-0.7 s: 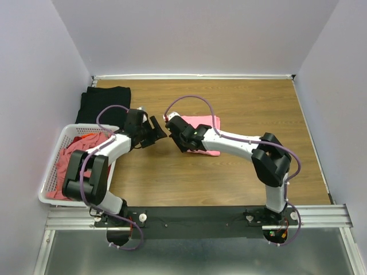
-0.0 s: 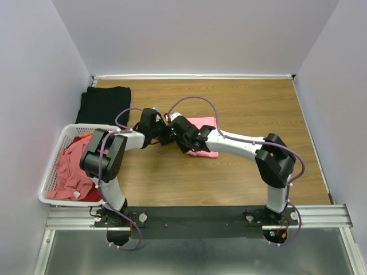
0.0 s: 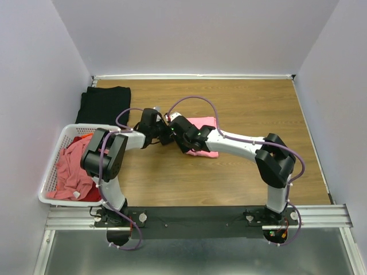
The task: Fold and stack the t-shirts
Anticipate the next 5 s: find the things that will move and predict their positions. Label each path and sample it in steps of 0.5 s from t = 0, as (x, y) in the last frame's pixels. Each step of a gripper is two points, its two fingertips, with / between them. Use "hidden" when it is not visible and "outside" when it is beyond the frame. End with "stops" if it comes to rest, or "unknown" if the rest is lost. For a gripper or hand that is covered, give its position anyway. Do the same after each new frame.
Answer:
folded pink t-shirt: (200, 136) (179, 123) (159, 111) (136, 102) (122, 102) (110, 102) (108, 103) (106, 103) stops
robot's left gripper: (176, 138)/(185, 131) (184, 132)/(184, 132) (160, 109)/(160, 109) (124, 94)/(124, 94) (106, 93)/(106, 93) (93, 96)/(93, 96) (93, 99)/(93, 99) (87, 96)/(94, 98) (94, 80)/(109, 78) (119, 93)/(136, 88) (70, 140)/(90, 130)
robot's right gripper: (182, 146)/(182, 146) (181, 146)/(181, 146) (179, 147)/(191, 138) (190, 151)/(205, 140) (192, 154)/(207, 142) (192, 155)/(207, 143) (192, 155)/(207, 143) (193, 156)/(208, 144) (195, 142)/(212, 133) (251, 108)/(272, 113) (302, 125)/(325, 135)

